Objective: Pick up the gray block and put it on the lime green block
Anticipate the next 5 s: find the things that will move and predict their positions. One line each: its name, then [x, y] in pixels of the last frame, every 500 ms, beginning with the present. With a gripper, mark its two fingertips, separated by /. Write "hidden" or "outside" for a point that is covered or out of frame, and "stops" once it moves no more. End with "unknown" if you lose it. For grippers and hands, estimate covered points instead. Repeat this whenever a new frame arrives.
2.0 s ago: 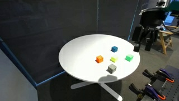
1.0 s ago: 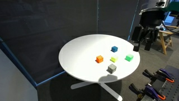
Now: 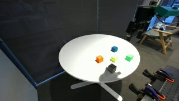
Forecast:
gripper: [137, 39]/[128, 41] [130, 39]/[122, 42] [125, 46]/[117, 48] [121, 50]/[114, 53] [121, 52]/[113, 55] [121, 53]/[114, 56] [120, 55]/[113, 60] [119, 60]/[112, 63] [120, 62]/[113, 66] [118, 63]/[111, 68] [116, 63]/[109, 67]

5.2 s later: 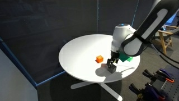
gray block: [112, 68] [112, 68] [113, 68] [114, 64] [115, 60] [117, 56] [120, 53] [122, 51] [121, 51] [119, 53] [118, 53]
gripper: [116, 63]/[110, 67] [117, 64]/[110, 68] [116, 66]/[112, 69] [117, 64]/[113, 67] [118, 58]/[114, 61] [121, 52]/[117, 54] [125, 49]/[120, 51] [126, 50]/[121, 51] [124, 50]/[119, 52] [123, 52]/[118, 53] [122, 52]/[117, 53]

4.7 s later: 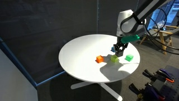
gripper: [122, 52]/[118, 53] [121, 51]/[116, 53] [120, 52]/[115, 54] [120, 53]/[114, 54] [121, 52]/[113, 54] [121, 50]/[113, 52] [123, 48]/[115, 51] [127, 47]/[119, 50] [130, 44]/[121, 46] [133, 39]/[123, 41] [138, 36]/[128, 38]

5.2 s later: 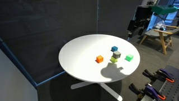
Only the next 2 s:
gripper: [140, 36]/[130, 38] [143, 33]/[135, 36] [145, 32]/[137, 35] stops

